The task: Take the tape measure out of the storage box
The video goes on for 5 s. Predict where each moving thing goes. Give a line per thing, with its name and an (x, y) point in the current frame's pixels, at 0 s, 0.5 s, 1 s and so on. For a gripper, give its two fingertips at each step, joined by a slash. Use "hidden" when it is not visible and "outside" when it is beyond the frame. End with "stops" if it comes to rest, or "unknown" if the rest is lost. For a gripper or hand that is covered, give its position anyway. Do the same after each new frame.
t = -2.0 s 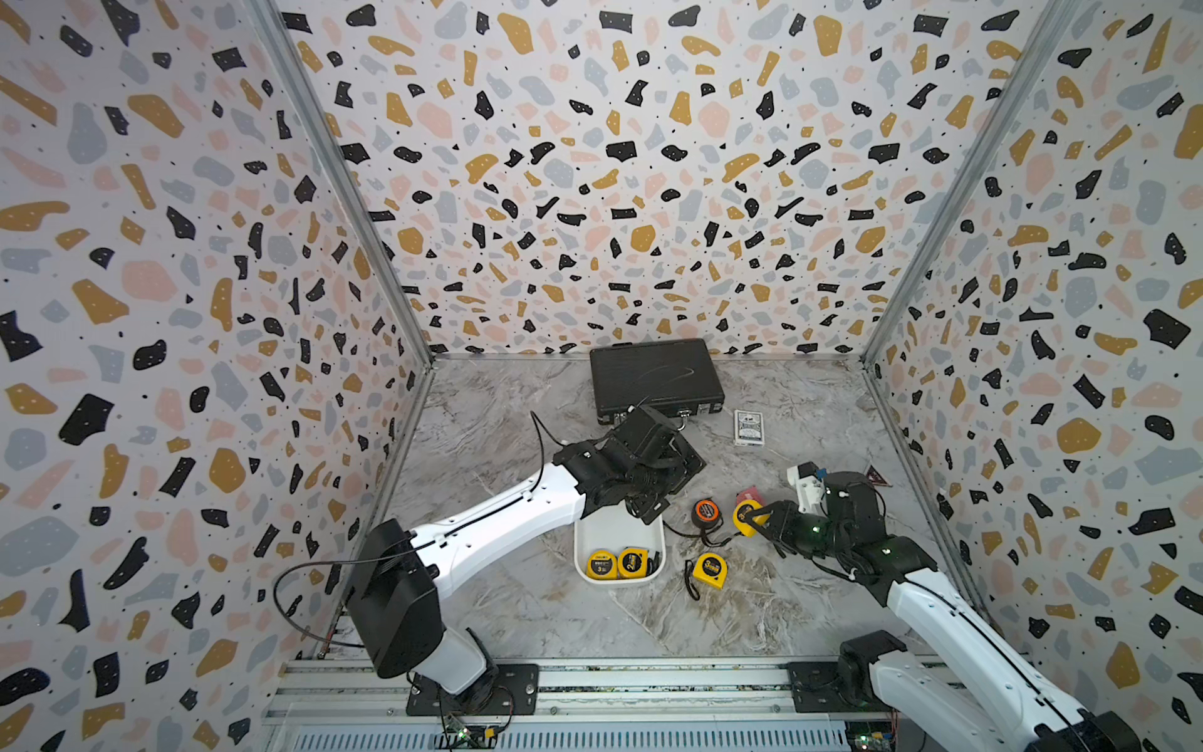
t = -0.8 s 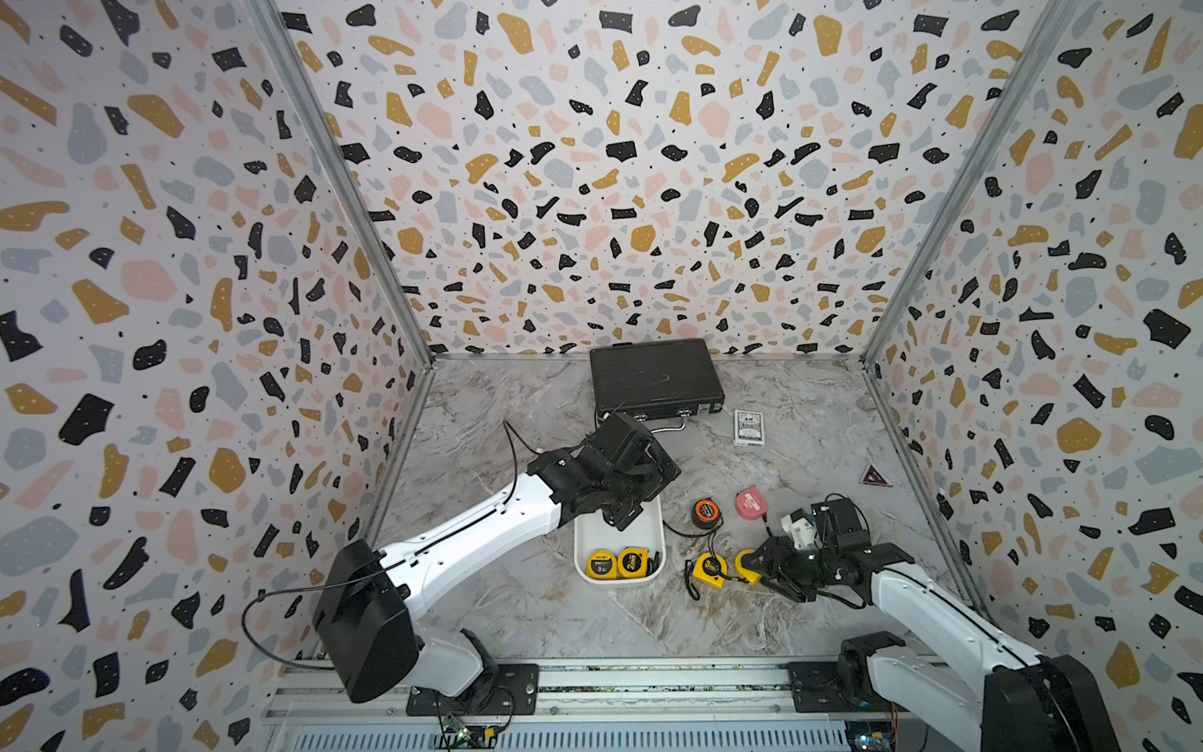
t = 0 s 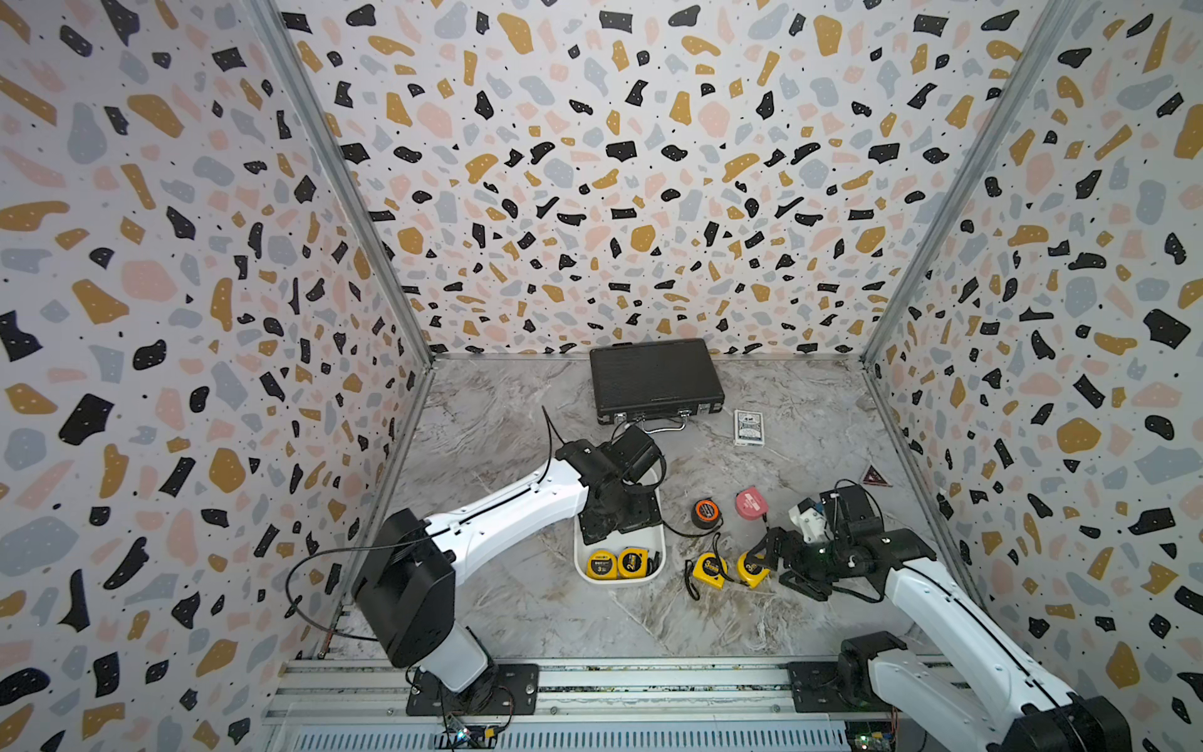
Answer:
yellow tape measure: (633, 562) (633, 562) (633, 562) (633, 562) (633, 562) (633, 562) (635, 566) (641, 569) (641, 571) (643, 559) (650, 518)
left gripper: (592, 541)/(658, 525) (600, 551)/(659, 546) (606, 556)/(660, 556) (609, 560)/(659, 561) (615, 564)/(654, 566) (616, 564)/(652, 568) (618, 566)/(654, 570) (622, 569)/(659, 571) (624, 570)/(660, 572) (626, 557)/(662, 558) (633, 523)/(667, 513)
right gripper: (754, 551)/(782, 581) (754, 548)/(783, 578) (754, 546)/(784, 575) (753, 544)/(784, 572) (752, 543)/(784, 569) (752, 542)/(784, 568) (752, 541)/(784, 568) (752, 541)/(784, 566) (750, 538)/(784, 564) (748, 531)/(780, 555) (736, 520)/(759, 539)

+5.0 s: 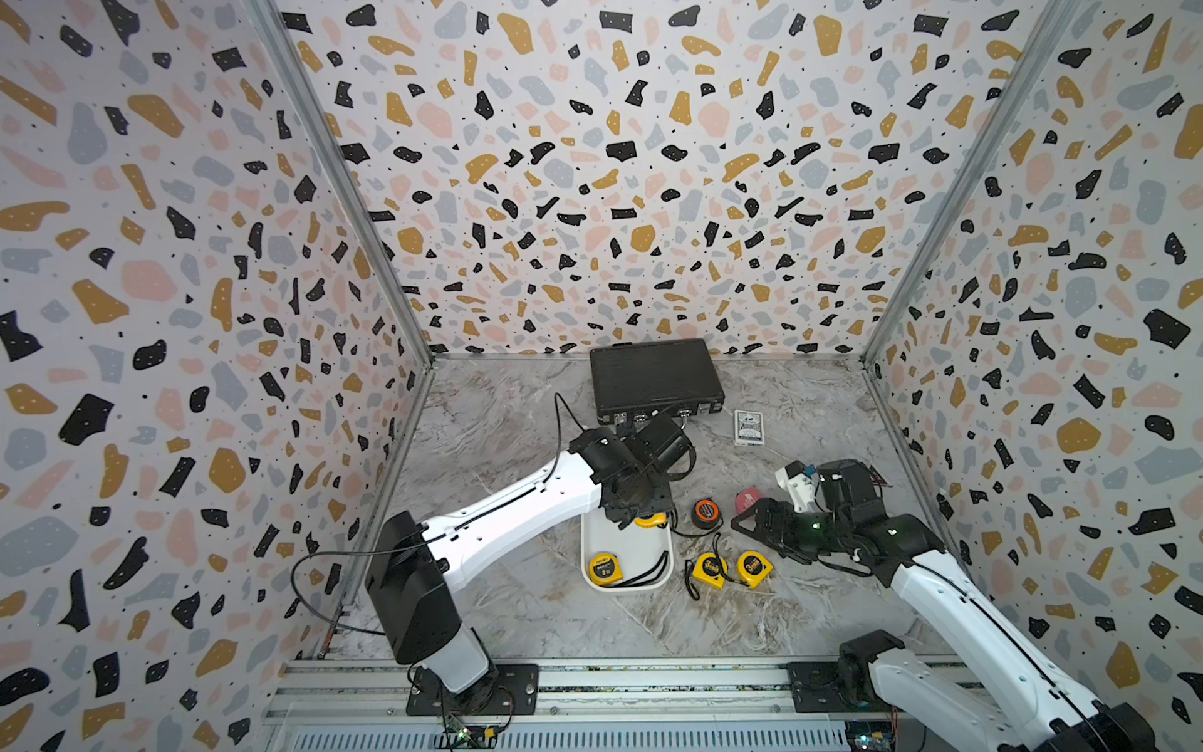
yellow tape measure: (650, 515) (688, 493) (704, 487) (714, 485) (719, 485) (763, 488) (785, 499) (791, 504) (788, 513) stops
left gripper: (633, 521)/(667, 509) (673, 502)/(699, 481) (690, 498)/(713, 474) (699, 497)/(720, 472) (692, 501)/(718, 468) (637, 511)/(695, 463) (601, 528)/(664, 491) (588, 534)/(654, 502) (584, 537)/(653, 506) (580, 546)/(650, 522) (584, 564)/(649, 556)
right gripper: (735, 519)/(758, 538) (716, 496)/(731, 523) (713, 486)/(724, 511) (716, 478)/(722, 500) (723, 478)/(723, 498) (770, 478)/(763, 499) (790, 490)/(787, 509) (795, 495)/(795, 516) (792, 503)/(801, 529) (787, 508)/(808, 541) (782, 504)/(808, 540)

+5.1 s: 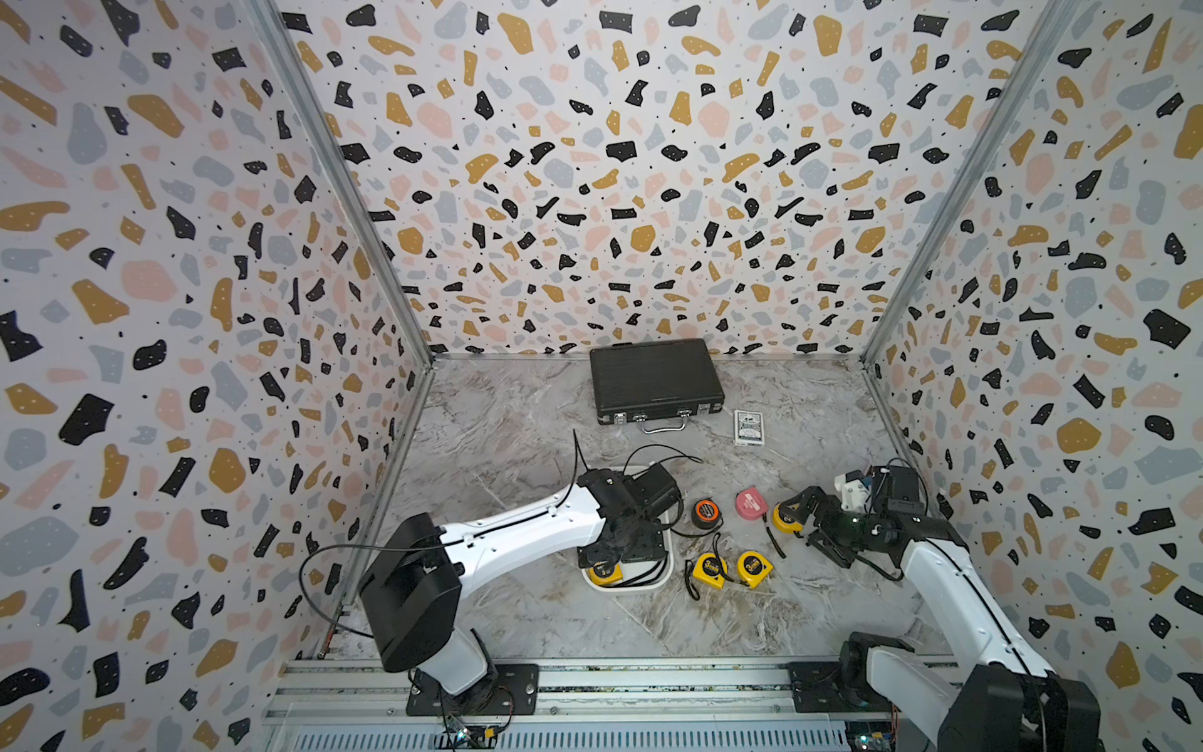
yellow tape measure: (605, 570) (607, 572) (609, 572) (609, 572) (609, 572) (609, 572) (609, 572) (617, 570) (632, 526) (659, 502) (684, 482)
left gripper: (585, 566)/(649, 560) (586, 573)/(639, 573) (588, 577)/(633, 573) (592, 576)/(632, 572) (592, 573)/(632, 570) (593, 573)/(631, 570) (594, 577)/(630, 573) (600, 573)/(635, 566) (615, 536)/(649, 521) (644, 513)/(674, 492) (671, 495)/(698, 468)
right gripper: (782, 504)/(808, 540) (771, 494)/(799, 532) (765, 491)/(795, 526) (762, 491)/(792, 523) (761, 489)/(790, 521) (758, 487)/(787, 520) (754, 487)/(784, 519) (739, 491)/(769, 517) (718, 511)/(741, 534) (703, 503)/(720, 528) (692, 494)/(705, 520)

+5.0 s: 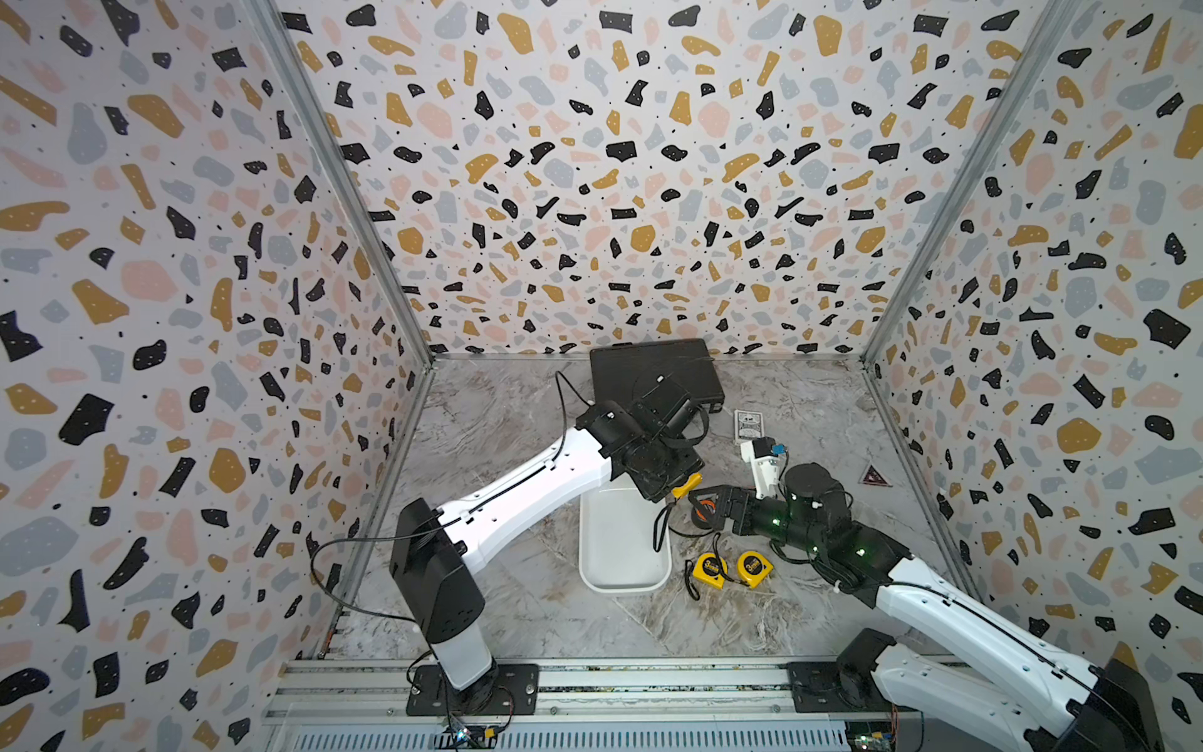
yellow tape measure: (684, 481) (686, 485) (689, 488) (702, 487) (776, 504) (792, 558) (786, 576) (786, 585) stops
left gripper: (671, 494)/(697, 468) (673, 496)/(701, 470) (671, 499)/(704, 470) (661, 508)/(712, 462) (637, 508)/(695, 452) (621, 520)/(681, 463) (613, 528)/(675, 471) (607, 530)/(671, 475) (590, 526)/(658, 484) (556, 514)/(617, 487) (511, 494)/(546, 489)
right gripper: (692, 494)/(705, 521) (692, 482)/(705, 510) (695, 480)/(702, 504) (708, 478)/(709, 499) (783, 495)/(778, 515) (796, 549)/(794, 570) (790, 565)/(793, 586) (790, 568)/(805, 597) (795, 545)/(823, 578) (799, 510)/(831, 537) (806, 485)/(838, 490)

